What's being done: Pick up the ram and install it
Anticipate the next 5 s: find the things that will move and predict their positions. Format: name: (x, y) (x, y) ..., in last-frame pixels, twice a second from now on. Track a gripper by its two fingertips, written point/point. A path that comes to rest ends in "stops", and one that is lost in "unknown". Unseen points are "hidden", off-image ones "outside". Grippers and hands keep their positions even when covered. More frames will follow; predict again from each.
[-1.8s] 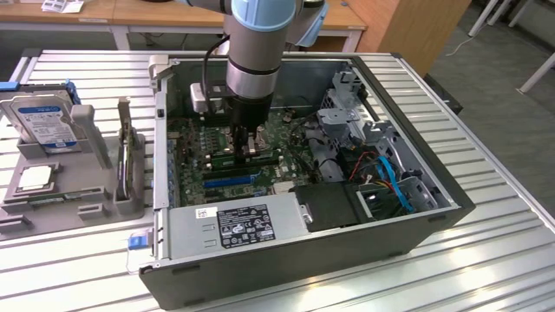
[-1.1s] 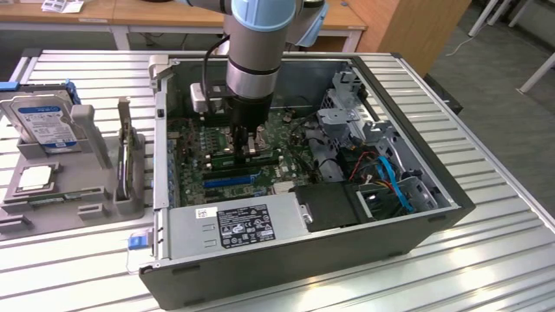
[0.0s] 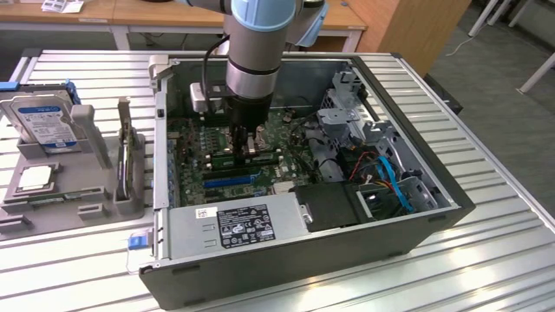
gripper: (236, 159)/(237, 164) (236, 159)/(237, 164) (236, 157)/(238, 161) (237, 149)/(238, 153) (238, 141)/(239, 145) (239, 133)/(240, 137) (242, 133)/(244, 137) (255, 132)/(256, 136) (259, 131)/(261, 136) stops

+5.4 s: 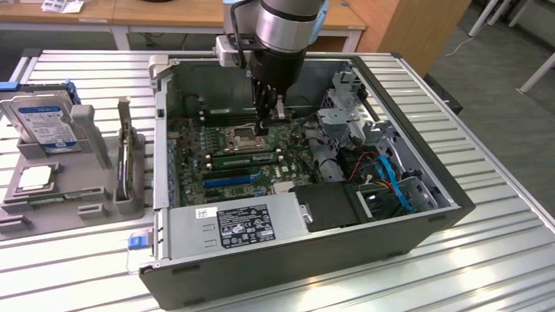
gripper: (260, 133)/(260, 133) (260, 133)/(260, 133) (265, 133)/(265, 133) (277, 132)/(277, 132) (277, 135)/(277, 135) (276, 138)/(276, 139) (275, 142)/(276, 142) (275, 145)/(275, 145) (274, 148)/(274, 148) (273, 151)/(273, 151) (273, 155)/(273, 155)

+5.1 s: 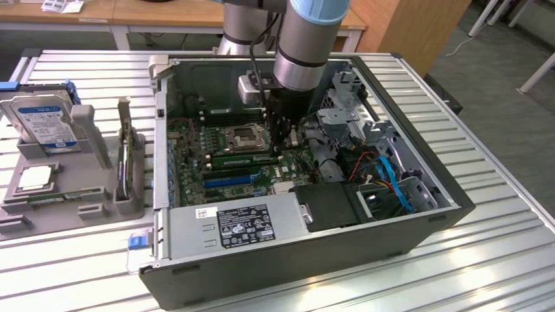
gripper: (273, 155)/(273, 155) (273, 153)/(273, 154) (267, 151)/(267, 151) (256, 152)/(256, 152) (244, 153)/(244, 153) (232, 155)/(232, 155) (220, 156)/(220, 156) (220, 159)/(220, 159) (220, 162)/(220, 162) (220, 160)/(220, 160) (221, 152)/(221, 152)

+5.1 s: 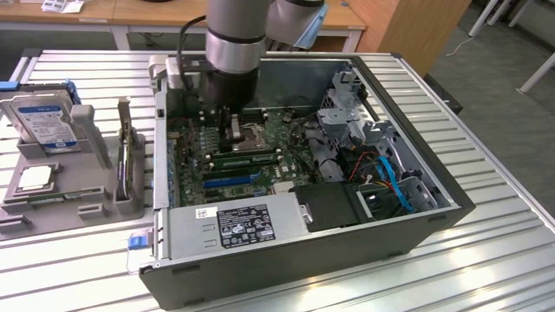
gripper: (223, 151)/(223, 151) (235, 145)/(235, 145) (247, 140)/(247, 140) (261, 134)/(261, 135) (267, 125)/(267, 125) (269, 114)/(269, 115) stops

